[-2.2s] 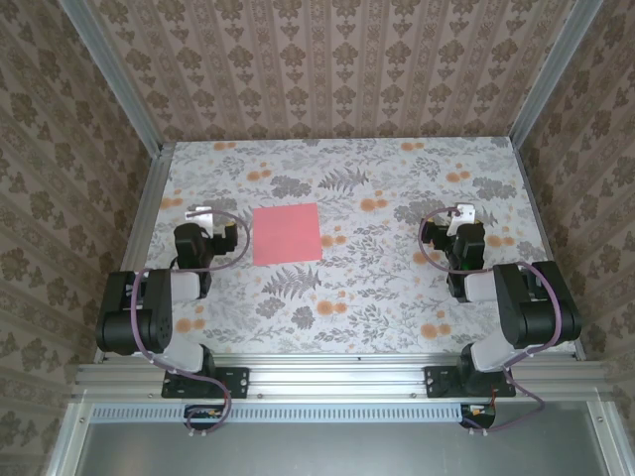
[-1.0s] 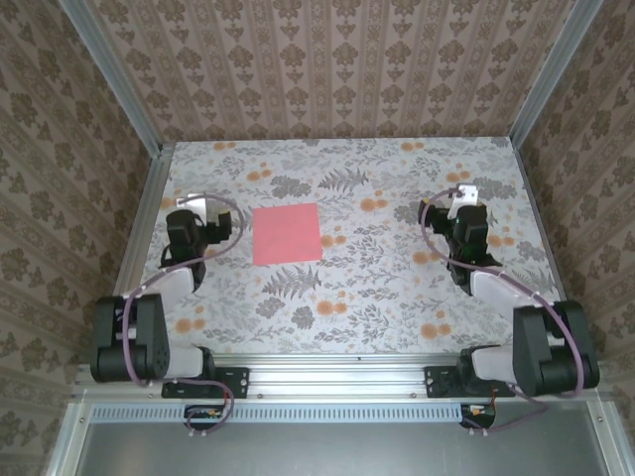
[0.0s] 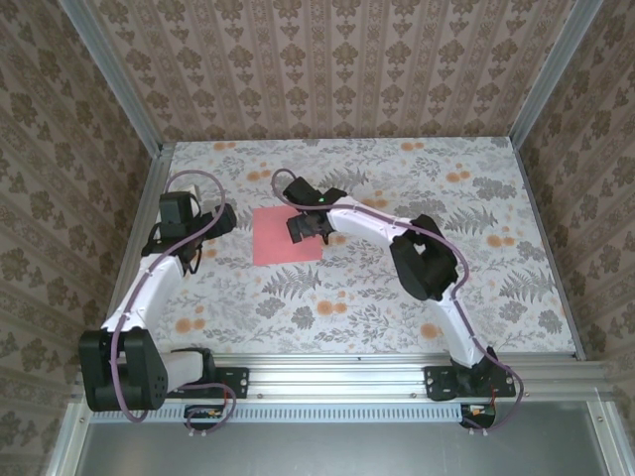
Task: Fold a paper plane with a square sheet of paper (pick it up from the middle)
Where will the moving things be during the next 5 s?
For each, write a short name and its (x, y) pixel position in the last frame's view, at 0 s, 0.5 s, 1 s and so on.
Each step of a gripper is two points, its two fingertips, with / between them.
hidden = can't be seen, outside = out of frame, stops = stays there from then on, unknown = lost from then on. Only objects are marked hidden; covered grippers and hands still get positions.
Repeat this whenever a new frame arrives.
pink paper sheet: (287, 234) (307, 240) (327, 246) (343, 251) (343, 251) (343, 251) (343, 251) (343, 250) (344, 251) (344, 251) (339, 253)
robot's left gripper: (193, 224)/(226, 213) (197, 226)/(229, 216) (202, 231)/(233, 221) (208, 231)/(238, 219) (214, 234)/(244, 222) (215, 234)/(244, 222) (216, 234)/(246, 223) stops
robot's right gripper: (301, 231)/(332, 221) (315, 237)/(344, 224) (374, 255)/(404, 241) (328, 238)/(361, 233) (326, 247)/(359, 245) (326, 251)/(358, 249) (328, 250)/(357, 250) (328, 250)/(359, 249) (326, 237)/(359, 236) (328, 238)/(359, 238) (333, 239)/(356, 239)

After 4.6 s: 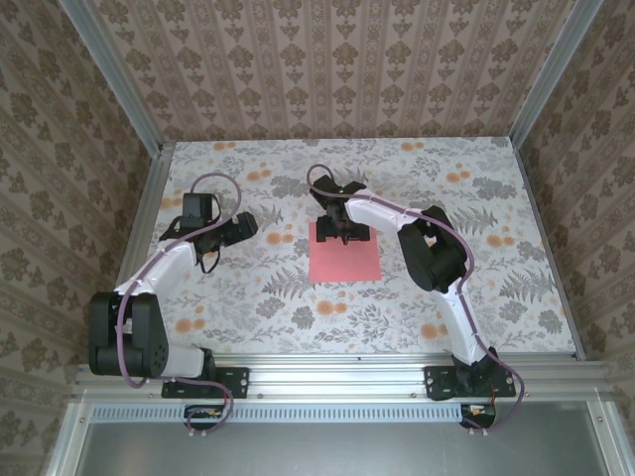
pink paper sheet: (344, 251) (337, 254) (326, 251) (316, 250) (319, 257) (318, 254) (320, 255) (325, 254) (335, 250) (343, 250) (345, 253)
robot's left gripper: (220, 237)/(250, 225) (221, 237)/(250, 225) (259, 246)/(276, 235) (289, 251)/(302, 242) (299, 259)/(310, 250) (307, 261)/(315, 253) (309, 259)/(311, 256) (311, 261)/(311, 261) (319, 254)/(319, 254) (332, 249)/(332, 249) (332, 255)/(332, 255)
robot's right gripper: (328, 239)/(358, 239) (334, 238)/(354, 239) (318, 227)/(325, 230) (316, 231)/(322, 235) (322, 240)/(328, 245) (320, 237)/(325, 242) (323, 238)/(328, 244) (328, 238)/(338, 246) (342, 239)/(361, 248) (346, 244)/(367, 252) (348, 253)/(365, 258)

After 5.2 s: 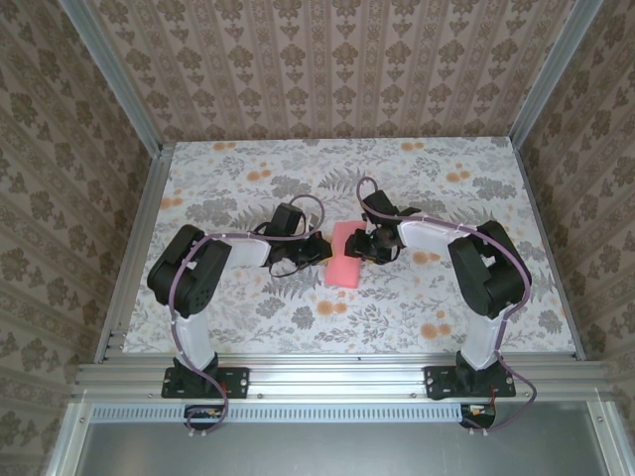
robot's left gripper: (332, 255)/(333, 255) (310, 242)/(323, 235) (303, 248)/(317, 240) (303, 248)/(317, 240) (305, 251)/(319, 243) (306, 251)/(319, 244) (309, 255)/(322, 248) (326, 257)/(332, 254) (336, 256)/(338, 255) (334, 262)/(336, 261) (333, 262)/(334, 261)

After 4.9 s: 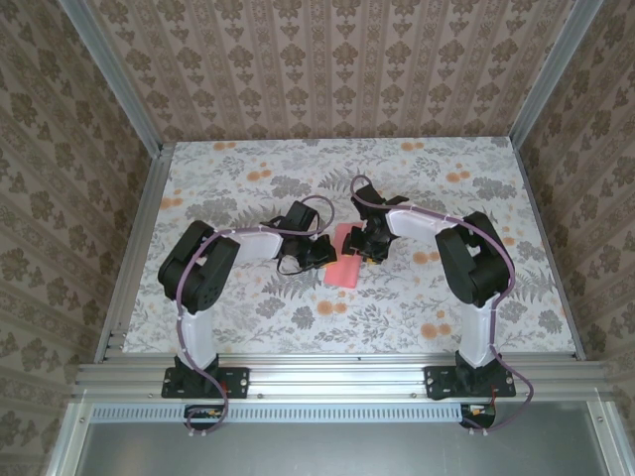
robot's right gripper: (349, 255)/(365, 260) (347, 248)/(357, 251) (348, 261)/(351, 263) (347, 258)/(350, 260) (351, 274)/(354, 275) (350, 284)/(353, 285) (350, 285)/(353, 286) (349, 254)/(352, 256) (355, 249)/(358, 250) (355, 231)/(358, 233) (358, 232)/(361, 234)

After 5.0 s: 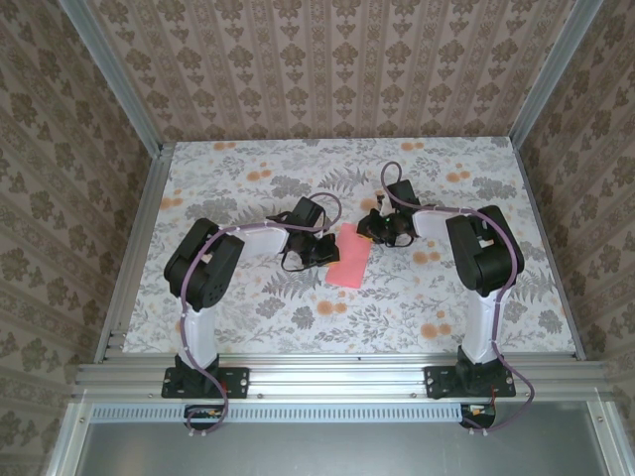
pink paper sheet: (349, 256) (349, 256) (348, 256) (347, 257) (337, 260) stops
robot's left gripper: (336, 262)/(336, 262) (336, 262)/(336, 262) (336, 262)/(336, 262) (334, 263)/(335, 263) (318, 248)/(324, 244) (328, 234)/(330, 232) (346, 234)/(348, 232) (343, 239)/(345, 238) stops
robot's right gripper: (358, 232)/(361, 234) (364, 229)/(367, 231) (365, 227)/(368, 228) (358, 253)/(361, 254) (342, 254)/(344, 255) (336, 251)/(339, 252) (346, 258)/(349, 259) (343, 252)/(346, 254) (344, 258)/(347, 260) (348, 275)/(351, 276) (353, 294)/(356, 295)

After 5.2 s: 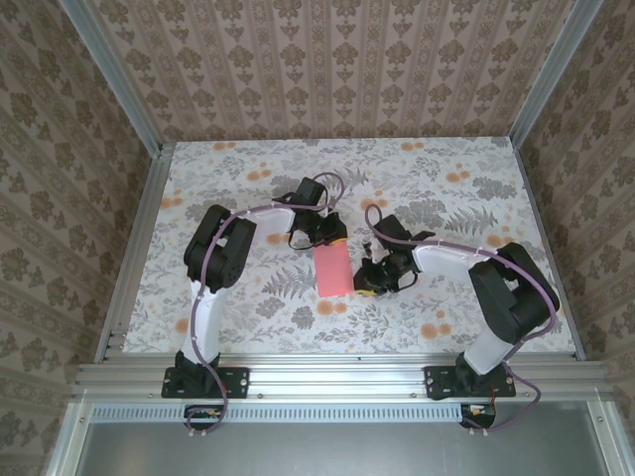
robot's left gripper: (343, 239)/(345, 238) (343, 239)/(344, 239) (343, 239)/(344, 238) (340, 235)/(347, 231) (302, 217)/(317, 208) (282, 257)/(299, 246) (281, 264)/(298, 251) (294, 274)/(311, 261) (301, 287)/(318, 274) (304, 286)/(322, 272) (307, 282)/(325, 268)
robot's right gripper: (355, 291)/(358, 292) (340, 258)/(344, 260) (350, 281)/(354, 282) (348, 268)/(351, 269) (337, 265)/(342, 266) (331, 280)/(337, 282) (320, 247)/(331, 250) (327, 245)/(337, 248) stops

